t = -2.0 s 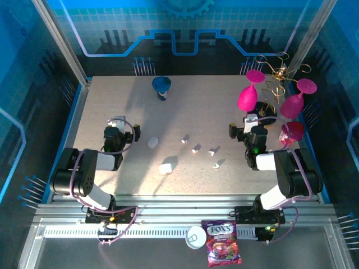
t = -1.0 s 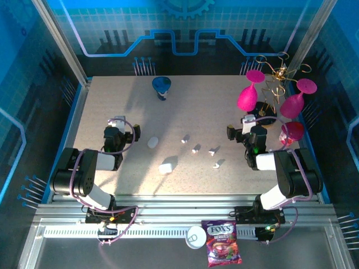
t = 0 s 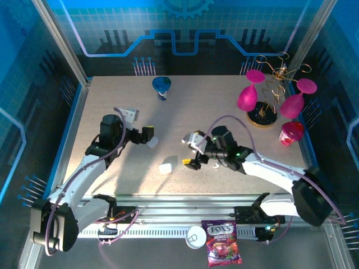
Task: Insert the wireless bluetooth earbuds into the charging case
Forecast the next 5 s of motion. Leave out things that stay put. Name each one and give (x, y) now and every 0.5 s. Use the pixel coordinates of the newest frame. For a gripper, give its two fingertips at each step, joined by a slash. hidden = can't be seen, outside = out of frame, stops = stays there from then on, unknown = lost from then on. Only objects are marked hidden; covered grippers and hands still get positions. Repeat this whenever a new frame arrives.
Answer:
white earbud charging case: (165, 169) (165, 169) (165, 169) (166, 165) (172, 141) (175, 130) (174, 127) (174, 123) (174, 122) (175, 127) (175, 130)
robot's left gripper: (134, 122)/(152, 128) (130, 126)/(148, 129) (129, 126)/(147, 129) (130, 127)/(148, 130) (142, 125)/(157, 125) (165, 126)/(171, 126) (173, 127)/(175, 126) (174, 125)/(176, 125) (175, 124)/(176, 124) (175, 128)/(175, 131) (176, 130)/(176, 134)
robot's right gripper: (184, 159)/(191, 139) (170, 173)/(169, 156) (168, 174)/(167, 161) (169, 172)/(168, 165) (175, 147)/(176, 139) (177, 130)/(179, 121) (176, 131)/(178, 122) (176, 128)/(178, 120) (176, 128)/(179, 117) (186, 128)/(192, 109) (182, 125)/(188, 108)

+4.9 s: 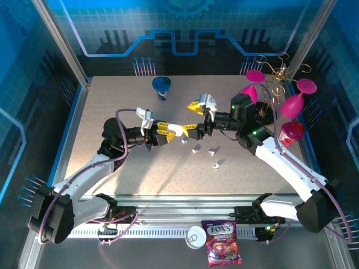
white earbud charging case: (175, 129) (176, 130) (176, 128) (177, 131) (175, 133) (184, 139) (185, 142) stops
white wireless earbud: (211, 152) (211, 152) (211, 152) (211, 152) (211, 152) (211, 152) hidden hidden hidden hidden (200, 143)
robot's left gripper: (175, 130)/(175, 133) (176, 130)/(176, 134) (175, 127)/(175, 131) (176, 132)/(176, 136) (174, 135)/(175, 139) (183, 140)/(184, 144) (184, 145)/(184, 149) stops
robot's right gripper: (183, 126)/(188, 110) (179, 130)/(183, 111) (180, 128)/(185, 113) (186, 120)/(194, 106) (205, 127)/(218, 122) (215, 153)/(228, 155) (213, 151)/(222, 153) (213, 150)/(218, 152) (213, 151)/(215, 151) (213, 146)/(216, 146) (206, 139)/(208, 138)

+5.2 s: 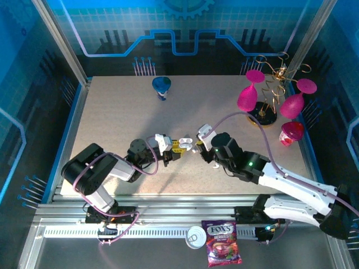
white wireless earbud: (196, 144) hidden hidden hidden hidden hidden (181, 140) stops
robot's right gripper: (200, 141)/(202, 139) (185, 141)/(186, 139) (183, 140)/(184, 139) (183, 140)/(185, 138) (182, 143)/(183, 141) (180, 146)/(188, 136) (197, 139)/(210, 131) (187, 147)/(200, 138) (184, 143)/(196, 136) (188, 140)/(202, 133) (217, 145)/(230, 146)

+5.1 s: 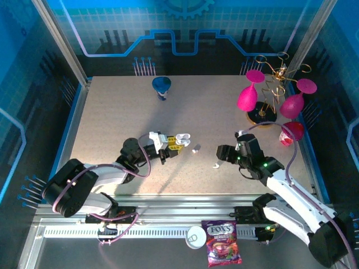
white wireless earbud: (216, 166) (216, 166) hidden hidden (213, 163) (205, 152) (191, 147) (188, 150) stops
robot's right gripper: (220, 150)/(232, 152) (219, 166)/(226, 168) (217, 165)/(221, 167) (216, 165)/(219, 166) (217, 164)/(219, 164) (209, 148)/(211, 147) (192, 147)/(194, 144) (192, 144)/(193, 142) (192, 145)/(194, 143) (192, 146)/(193, 144) (189, 151)/(193, 143)

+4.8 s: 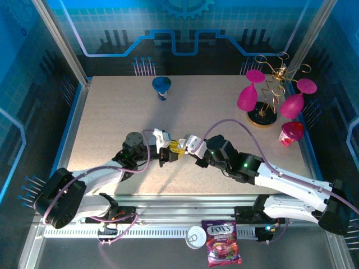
white earbud charging case: (185, 145) (185, 145) (186, 145) (186, 146) (186, 147) (185, 147) (185, 147) (185, 147) (186, 146) (188, 133) (187, 125)
robot's left gripper: (183, 147)/(184, 151) (183, 148)/(184, 151) (185, 147)/(185, 150) (185, 147)/(185, 151) (185, 150)/(185, 154) (185, 147)/(185, 151) (186, 148)/(186, 151) (187, 148)/(186, 152) (186, 141)/(187, 154) (170, 136)/(181, 150) (153, 140)/(169, 148)
robot's right gripper: (190, 148)/(192, 145) (193, 149)/(200, 138) (193, 144)/(203, 135) (192, 145)/(202, 137) (195, 138)/(204, 134) (193, 144)/(200, 138) (193, 150)/(197, 141) (190, 153)/(191, 148) (191, 149)/(191, 147) (191, 134)/(193, 134) (187, 126)/(189, 126)

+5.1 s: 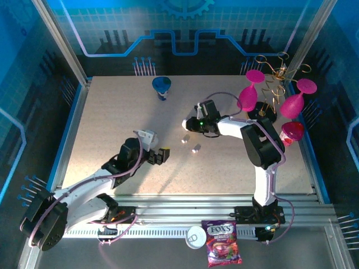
translucent white oval cover: (153, 142) hidden hidden hidden hidden (176, 136) (179, 139) (184, 134) (188, 129) (192, 124) (192, 121)
robot's left gripper: (151, 141)/(167, 148) (141, 138)/(159, 141) (142, 142)/(158, 147) (148, 146)/(156, 149) (158, 145)/(164, 147) (174, 137)/(178, 142) (178, 143)/(181, 148) (175, 139)/(182, 152) (174, 126)/(185, 142) (184, 119)/(191, 135) (191, 117)/(195, 129)
robot's right gripper: (188, 126)/(190, 127) (191, 123)/(201, 124) (189, 131)/(201, 127) (191, 134)/(202, 130) (195, 133)/(205, 132) (190, 138)/(196, 141) (183, 140)/(186, 142) (184, 140)/(185, 141) (193, 128)/(193, 129) (200, 123)/(199, 124) (200, 119)/(200, 121)

